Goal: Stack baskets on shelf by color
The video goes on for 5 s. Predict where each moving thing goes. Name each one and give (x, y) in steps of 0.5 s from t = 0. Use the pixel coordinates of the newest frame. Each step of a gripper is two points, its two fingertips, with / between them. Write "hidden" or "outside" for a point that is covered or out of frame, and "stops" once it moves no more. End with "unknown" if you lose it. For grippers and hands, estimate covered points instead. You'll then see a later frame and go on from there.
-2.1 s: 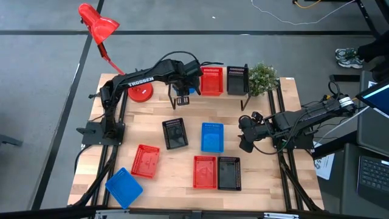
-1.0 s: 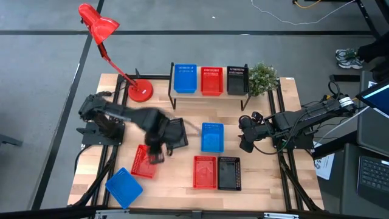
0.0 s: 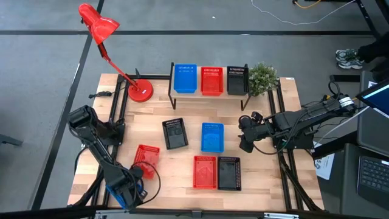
blue plastic basket: (125, 189) (155, 171) (167, 164) (168, 162) (168, 162) (168, 162) (168, 162) (168, 162) (168, 162) (174, 162) (175, 165)
red plastic basket: (146, 161) (152, 146) (154, 140) stops
robot's left gripper: (131, 188)/(134, 190) (165, 160)/(168, 162) (184, 161)/(186, 164) (166, 188)/(167, 192) (162, 180)/(162, 184) (156, 175)/(155, 179) (159, 170)/(157, 174) (155, 168)/(152, 171) (156, 166)/(154, 169) (164, 172)/(162, 175) (175, 181)/(175, 185)

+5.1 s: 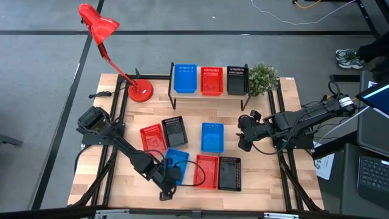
blue plastic basket: (174, 166) (183, 167) (179, 128) (173, 79) (180, 64) (185, 72) (185, 74) (185, 76) stops
red plastic basket: (206, 172) (212, 173) stops
black plastic basket: (230, 174) (236, 174) stops
robot's left gripper: (176, 182)/(176, 185) (187, 190)/(187, 190) (191, 147)/(191, 147) (180, 81)/(180, 81) (187, 73)/(187, 73) (191, 81)/(191, 81) (192, 83)/(192, 83) (193, 84)/(193, 86) (194, 88)/(194, 92) (189, 85)/(190, 89) (180, 81)/(180, 84)

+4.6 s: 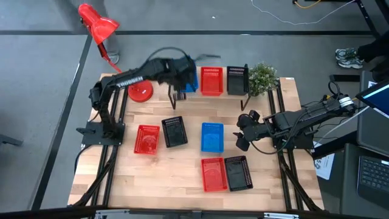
robot's left gripper: (185, 81)/(185, 85) (180, 81)/(180, 85) (175, 81)/(176, 84) (184, 84)/(184, 88) (189, 83)/(189, 87) (193, 83)/(193, 87) (194, 82)/(195, 86) (189, 80)/(189, 84) (168, 105)/(168, 109) (165, 114)/(166, 119) (161, 114)/(162, 119)
robot's right gripper: (234, 134)/(237, 126) (234, 134)/(237, 126) (234, 134)/(237, 126) (234, 134)/(237, 126) (234, 134)/(237, 126) (234, 134)/(237, 126) (234, 134)/(237, 126) (234, 134)/(237, 126) (213, 145)/(214, 136) (208, 154)/(207, 145) (209, 152)/(208, 143)

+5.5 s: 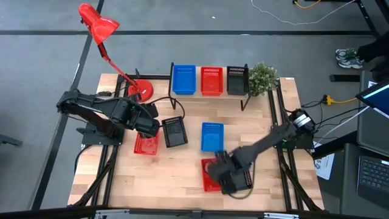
red plastic basket: (214, 174) (214, 174) (214, 175) (212, 174) (210, 156) (222, 99) (225, 66) (216, 70) (213, 75) (212, 76) (211, 78)
robot's right gripper: (219, 181)/(218, 172) (219, 194)/(218, 184) (216, 194)/(216, 186) (211, 191)/(211, 191) (206, 172)/(206, 172) (210, 123)/(210, 123) (217, 77)/(217, 77) (215, 86)/(215, 86) (212, 88)/(212, 88) (211, 90)/(211, 90) (212, 91)/(213, 87)

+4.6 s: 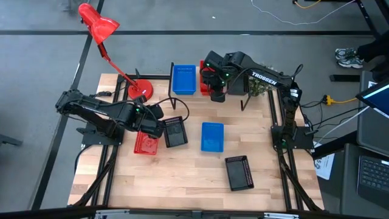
black plastic basket: (239, 173) (239, 173) (239, 173) (239, 173) (239, 173) (240, 174) (237, 174) (237, 168) (237, 155) (237, 113) (245, 75)
robot's right gripper: (211, 90)/(211, 90) (212, 91)/(213, 87) (215, 97)/(216, 91) (229, 144)/(227, 138) (246, 178)/(246, 171) (247, 190)/(247, 182) (245, 192)/(245, 185) (243, 190)/(243, 183) (240, 170)/(240, 170) (233, 127)/(233, 127) (244, 92)/(244, 92)

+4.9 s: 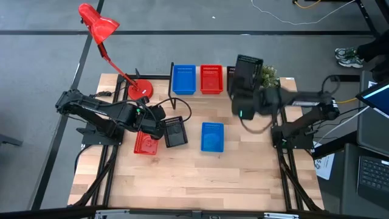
black plastic basket: (247, 75) (239, 74) (239, 76) stops
robot's left gripper: (159, 112)/(161, 116) (159, 112)/(161, 116) (159, 112)/(161, 116) (159, 112)/(161, 116) (159, 112)/(161, 116) (158, 116)/(160, 120) (148, 125)/(150, 129) (158, 126)/(160, 129) (193, 141)/(194, 145) (210, 150)/(210, 155) (209, 148)/(209, 152)
robot's right gripper: (244, 93)/(244, 93) (240, 90)/(240, 90) (242, 91)/(242, 91) (241, 91)/(242, 88) (239, 96)/(240, 92) (227, 124)/(227, 120) (218, 144)/(218, 140) (215, 155)/(215, 151) (239, 132)/(241, 128) (250, 128)/(252, 124) (253, 126)/(255, 122)

